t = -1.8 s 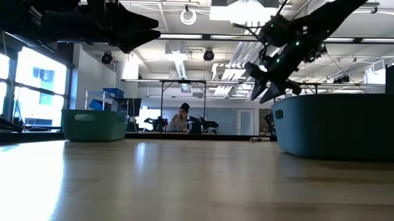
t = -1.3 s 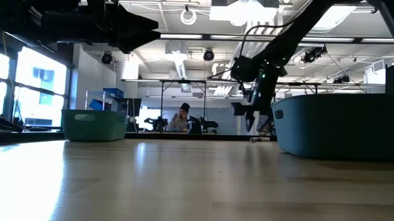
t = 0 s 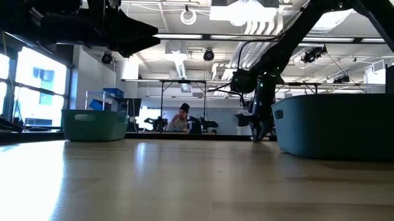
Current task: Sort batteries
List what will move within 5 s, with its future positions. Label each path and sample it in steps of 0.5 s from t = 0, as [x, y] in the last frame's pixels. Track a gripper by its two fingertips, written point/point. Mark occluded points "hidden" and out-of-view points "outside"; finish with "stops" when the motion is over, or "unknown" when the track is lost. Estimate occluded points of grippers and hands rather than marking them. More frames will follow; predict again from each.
small silver-tipped battery: [255, 139] [265, 92] hidden hidden hidden hidden hidden hidden hidden hidden hidden
robot's left gripper: [161, 40]/[159, 32] [161, 44]/[158, 35] [160, 45]/[158, 36] [161, 42]/[158, 33] [161, 34]/[159, 24] [161, 35]/[159, 25] [161, 34]/[159, 25] [161, 35]/[159, 26] [161, 36]/[159, 27] [160, 45]/[158, 35] [160, 47]/[158, 39]
robot's right gripper: [259, 143]/[260, 143] [264, 96]/[265, 95] [351, 80]/[350, 81] [364, 126]/[365, 127] [336, 70]/[338, 81] [253, 85]/[260, 85] [261, 132]/[266, 132] [265, 141]/[266, 141] [296, 119]/[301, 117] [321, 146]/[336, 142] [315, 135]/[326, 131]

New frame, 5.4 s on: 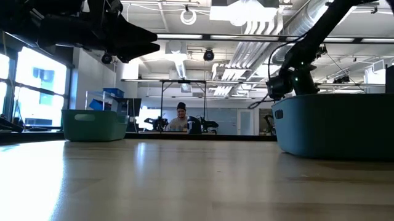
dark teal plastic basket: [339, 127] [339, 127] [339, 127] [339, 127] [339, 127] [339, 127] [339, 127] [339, 127] [305, 126] [272, 125] [246, 124]
robot's left gripper: [160, 47]/[158, 38] [160, 48]/[158, 39] [160, 51]/[157, 42] [159, 52]/[157, 43] [159, 52]/[157, 44] [160, 47]/[158, 37] [160, 45]/[158, 35] [160, 45]/[158, 35] [160, 45]/[158, 36] [158, 46]/[157, 37] [143, 47]/[142, 38]
robot's right gripper: [319, 138]/[328, 133] [328, 143]/[332, 138] [323, 143]/[327, 140] [325, 147]/[325, 147] [287, 90]/[287, 90] [324, 65]/[323, 66] [325, 100]/[324, 102] [273, 87]/[287, 98] [275, 122]/[283, 125] [263, 113]/[263, 113] [254, 118]/[254, 118]

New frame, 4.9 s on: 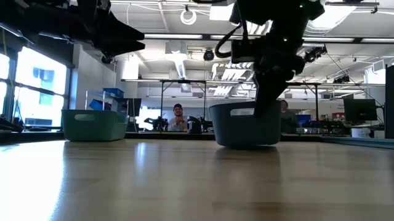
dark teal plastic basket: [246, 124] [248, 126] [250, 127] stops
light green plastic basket: [95, 125] [95, 125] [95, 125] [95, 125] [97, 125] [106, 125] [141, 123] [176, 124] [189, 127] stops
robot's left gripper: [145, 45]/[145, 37] [134, 52]/[132, 43] [131, 59]/[131, 50] [105, 79]/[109, 74] [103, 112]/[105, 113] [114, 123]/[114, 123] [148, 113]/[148, 113] [190, 115]/[190, 115] [206, 112]/[209, 111] [204, 75]/[209, 73] [138, 83]/[142, 83]
robot's right gripper: [257, 117]/[257, 117] [257, 123]/[257, 123] [259, 117]/[258, 116] [253, 55]/[253, 57] [271, 23]/[269, 26] [281, 28]/[277, 30] [278, 29]/[275, 31] [277, 27]/[275, 30] [275, 27]/[274, 31] [283, 53]/[283, 54] [306, 114]/[313, 114]

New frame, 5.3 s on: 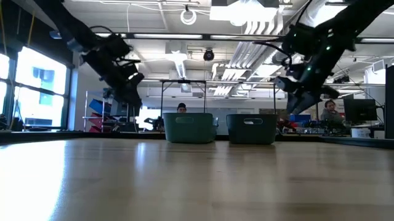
dark teal plastic basket: [252, 129] [250, 129] [242, 129] [234, 129] stops
light green plastic basket: [190, 128] [190, 128] [188, 128] [182, 128] stops
robot's left gripper: [138, 106]/[141, 105] [152, 126]/[154, 125] [142, 134]/[144, 134] [150, 130]/[152, 130] [137, 83]/[137, 82] [118, 47]/[118, 47] [113, 47]/[113, 47] [107, 49]/[107, 49] [104, 45]/[104, 45] [104, 61]/[104, 61] [104, 61]/[104, 61]
robot's right gripper: [289, 113]/[296, 114] [274, 128]/[274, 128] [258, 130]/[258, 130] [247, 123]/[247, 123] [266, 84]/[266, 84] [293, 49]/[293, 49] [324, 40]/[324, 40] [326, 38]/[326, 38] [316, 41]/[316, 41] [310, 81]/[310, 81] [300, 77]/[300, 77]

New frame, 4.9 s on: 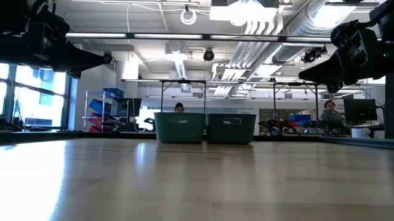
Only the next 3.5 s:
robot's right gripper: [299, 76]/[299, 76] [300, 80]/[300, 80] [306, 53]/[306, 53] [306, 58]/[306, 58] stops

